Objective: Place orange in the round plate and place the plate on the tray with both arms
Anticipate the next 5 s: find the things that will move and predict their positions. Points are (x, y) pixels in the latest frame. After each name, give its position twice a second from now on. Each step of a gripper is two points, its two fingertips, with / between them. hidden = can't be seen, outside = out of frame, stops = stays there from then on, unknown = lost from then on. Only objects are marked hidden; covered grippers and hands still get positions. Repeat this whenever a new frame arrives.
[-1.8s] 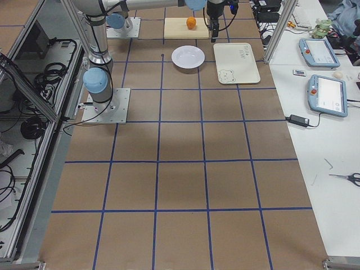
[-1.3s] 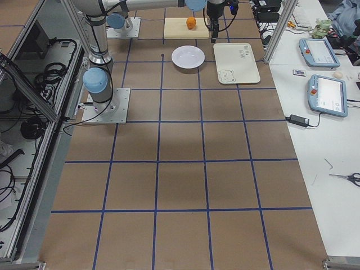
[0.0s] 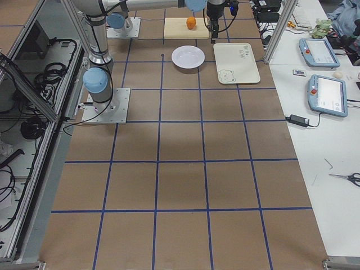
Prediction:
robot's left gripper: outside outside outside outside outside outside outside outside (193, 5)/(196, 11) (191, 14)/(192, 20) (191, 18)/(190, 24)

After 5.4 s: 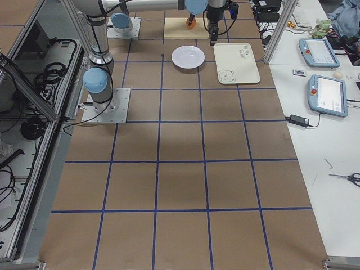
orange: (191, 23) (195, 26) (198, 28) (202, 31) (199, 39) (196, 49) (192, 58) hidden hidden hidden hidden
robot's left gripper: (191, 20)/(189, 26) (193, 21)/(191, 25) (202, 17)/(201, 21) (203, 27)/(203, 32) (198, 41)/(198, 46) (194, 47)/(194, 52) (192, 46)/(194, 52) (201, 33)/(203, 39) (205, 11)/(207, 16) outside/(204, 2) outside
robot's right gripper: (211, 35)/(212, 46) (211, 35)/(212, 46) (210, 35)/(211, 46) (210, 36)/(211, 47) (210, 36)/(211, 47) (210, 36)/(211, 47) (210, 42)/(210, 54) (209, 44)/(208, 56) (203, 52)/(202, 64) (193, 59)/(192, 71) (189, 61)/(187, 73)

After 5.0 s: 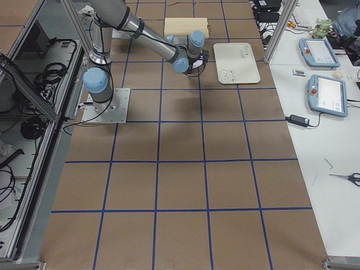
white round plate: (188, 57) (188, 57) (188, 57) (188, 57) (189, 55) (192, 51) (197, 46) (212, 45) (225, 48) (231, 55) (233, 58)
robot's right gripper: (189, 61)/(188, 73) (188, 61)/(186, 73) (187, 63)/(185, 71) (186, 64)/(185, 69) (187, 64)/(186, 67) (190, 62)/(189, 62) (197, 54)/(197, 54) (212, 44)/(212, 44) (226, 50)/(226, 51) (232, 57)/(231, 57) (234, 60)/(233, 63)

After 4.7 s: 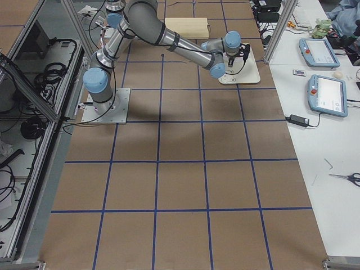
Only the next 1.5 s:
robot's right gripper: (232, 58)/(232, 59) (235, 60)/(234, 68) (238, 61)/(237, 73) (225, 43)/(225, 55)

